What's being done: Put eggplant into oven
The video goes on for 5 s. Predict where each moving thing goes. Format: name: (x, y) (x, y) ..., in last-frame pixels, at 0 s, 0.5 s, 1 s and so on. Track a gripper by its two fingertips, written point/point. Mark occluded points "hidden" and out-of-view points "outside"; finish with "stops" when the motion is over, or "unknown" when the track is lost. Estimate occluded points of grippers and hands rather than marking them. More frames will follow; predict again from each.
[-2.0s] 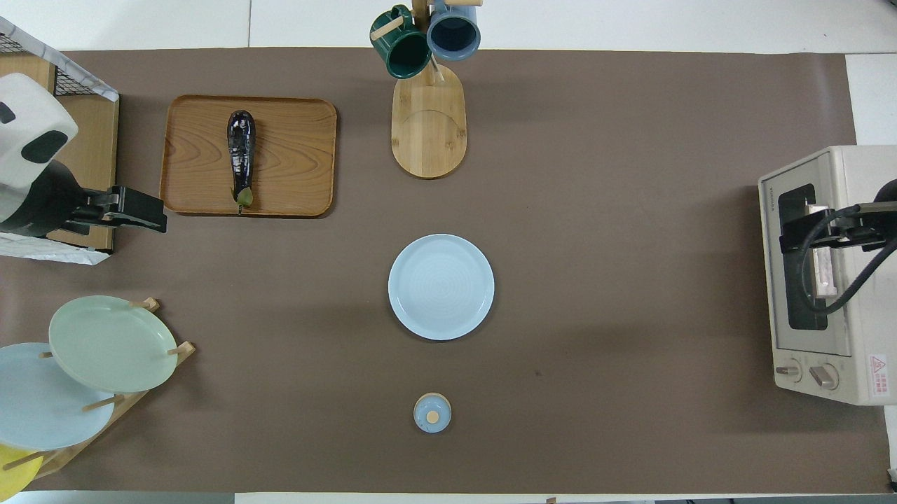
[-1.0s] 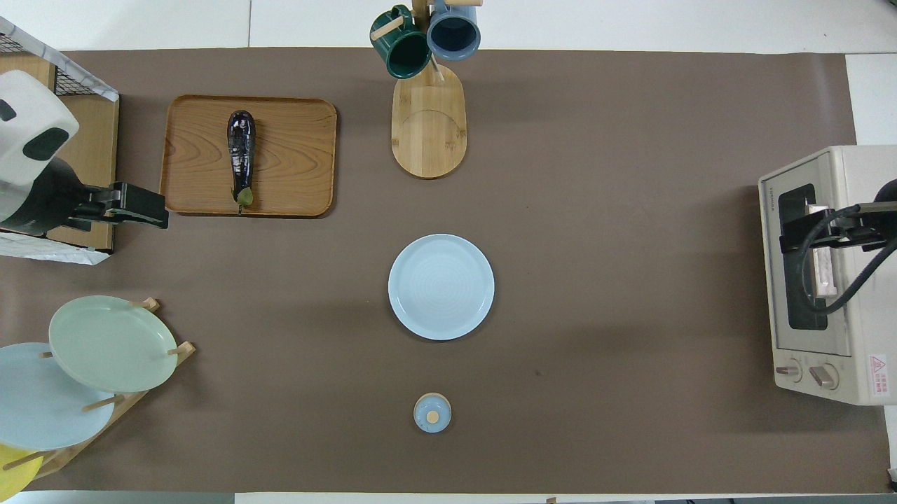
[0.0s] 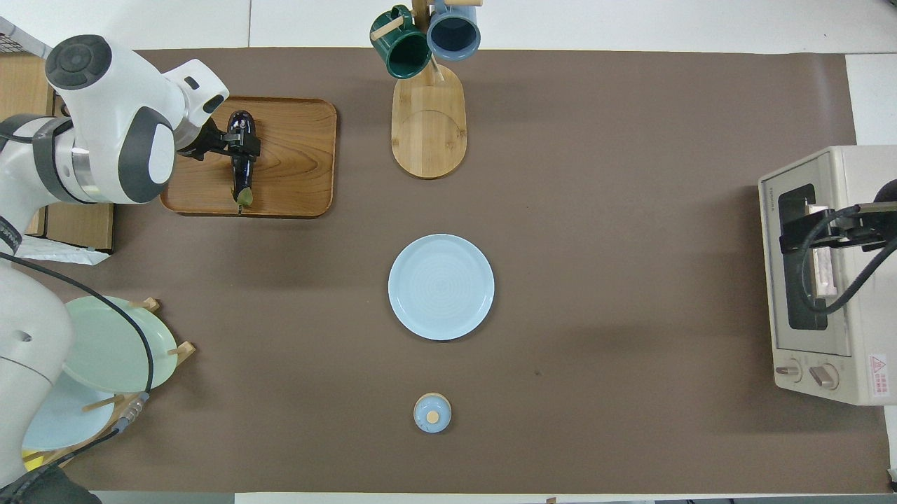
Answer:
dark purple eggplant: (241, 160) (241, 160) (241, 160) (238, 160) (236, 160) (313, 223) (424, 305) (446, 306) stops
oven door with glass window: (806, 256) (806, 256) (806, 256) (806, 256) (806, 256) (806, 256) (806, 256) (806, 256) (805, 256) (800, 256) (755, 257)
robot's left gripper: (249, 153)/(200, 152) (252, 148)/(203, 143) (255, 152)/(214, 148) (246, 155)/(226, 153) (243, 160)/(220, 161) (344, 230)/(320, 232) (442, 289)/(420, 289) (458, 301)/(437, 301) (455, 299)/(434, 299) (458, 293)/(418, 291) (381, 249)/(325, 251)
robot's right gripper: (864, 241)/(788, 244) (864, 241)/(788, 244) (864, 241)/(788, 244) (864, 241)/(788, 244) (864, 241)/(788, 244) (814, 236)/(790, 237) (821, 244)/(820, 244) (821, 251)/(820, 251) (819, 253)/(819, 253) (774, 253)/(774, 253) (708, 256)/(708, 256)

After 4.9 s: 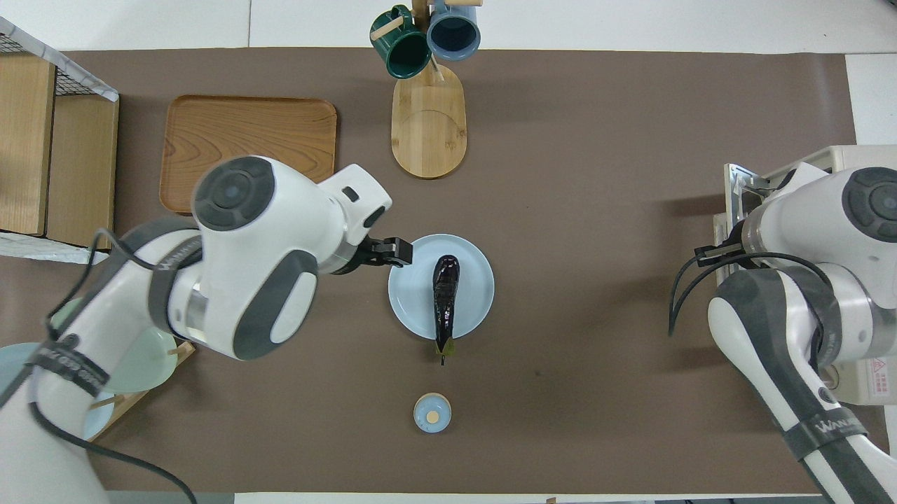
dark purple eggplant: (446, 304) (446, 304) (446, 304) (446, 304) (446, 304) (446, 304) (446, 304) (447, 304) (465, 299) hidden hidden
oven door with glass window: (757, 256) (737, 260) (726, 263) stops
robot's left gripper: (400, 258)/(345, 258) (228, 210)/(166, 212) (190, 228)/(122, 227) (178, 237)/(107, 236) (167, 233)/(93, 232) stops
robot's right gripper: (715, 255)/(715, 255) (678, 259)/(677, 259) (665, 264)/(664, 264) (592, 255)/(571, 257) (464, 263)/(417, 265) (413, 264)/(384, 264) (402, 285)/(379, 287) (402, 289)/(393, 289) (432, 278)/(430, 278) (590, 232)/(589, 232) (716, 249)/(714, 250)

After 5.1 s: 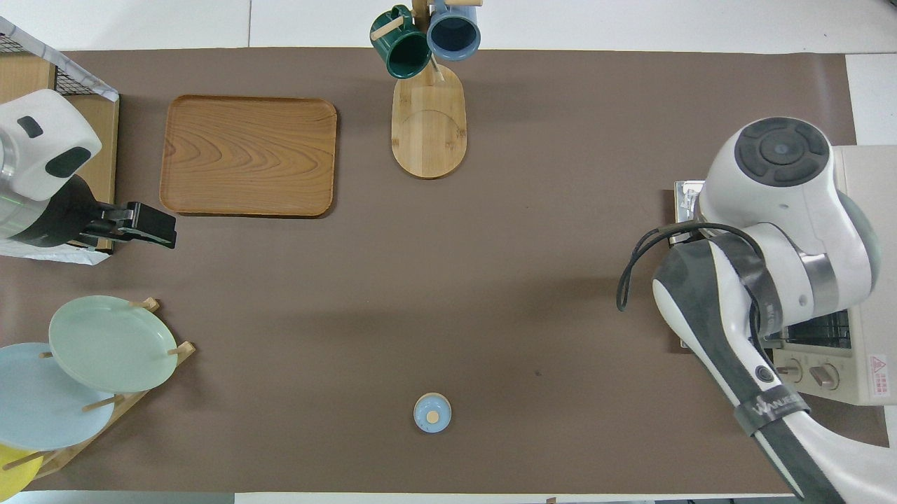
oven door with glass window: (726, 263) (726, 263) (726, 263) (726, 263) (726, 263) (727, 263) (752, 260) (793, 255) (806, 256) stops
robot's right gripper: (728, 251)/(726, 251) (743, 260)/(739, 261) (753, 255)/(720, 262) (666, 244)/(665, 245) (658, 256)/(658, 256) (669, 263)/(669, 263) (707, 247)/(706, 247) (811, 240)/(811, 240) (821, 229)/(802, 233) (837, 219)/(777, 229) (848, 230)/(774, 243)

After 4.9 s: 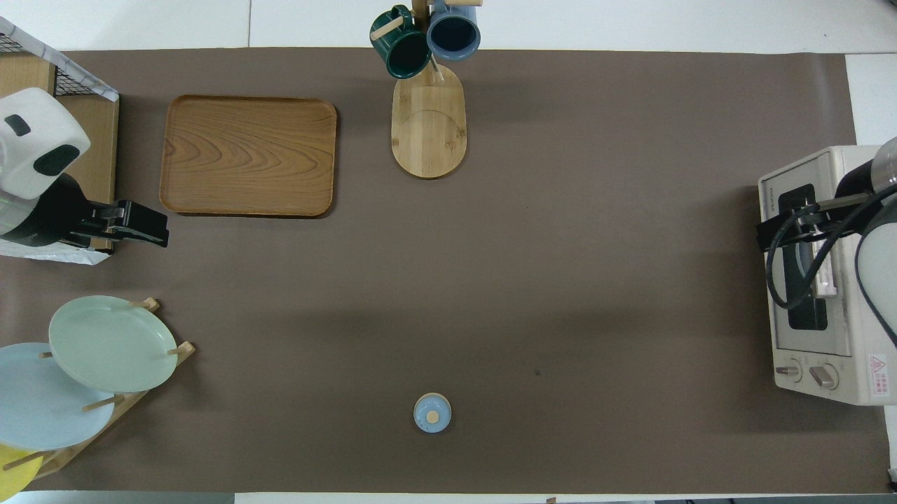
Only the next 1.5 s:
robot's right gripper: (839, 228)/(766, 242) (860, 234)/(786, 245) stops

